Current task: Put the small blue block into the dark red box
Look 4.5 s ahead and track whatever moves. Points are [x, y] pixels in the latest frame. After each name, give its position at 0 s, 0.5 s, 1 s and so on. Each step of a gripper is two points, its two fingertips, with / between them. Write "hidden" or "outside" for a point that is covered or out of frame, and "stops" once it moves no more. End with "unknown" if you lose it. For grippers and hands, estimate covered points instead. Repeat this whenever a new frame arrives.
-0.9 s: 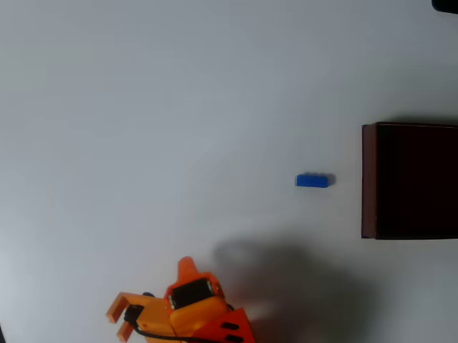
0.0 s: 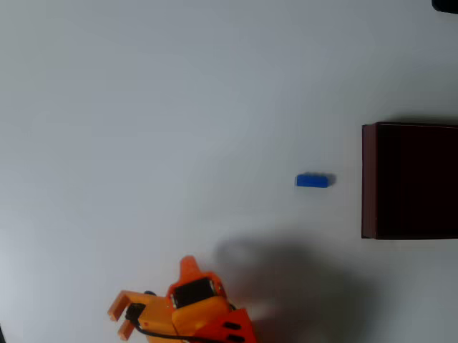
small blue block: [312, 181] [312, 181] [312, 181] hidden hidden hidden hidden hidden hidden [410, 163]
orange robot gripper: [188, 257]/[190, 264] [184, 227]/[195, 270] [244, 175]/[248, 213] [274, 173]/[275, 202] [303, 172]/[303, 192] [332, 172]/[330, 189] [360, 173]/[356, 188] [346, 185]/[343, 198] [304, 204]/[302, 216] [262, 223]/[262, 233]

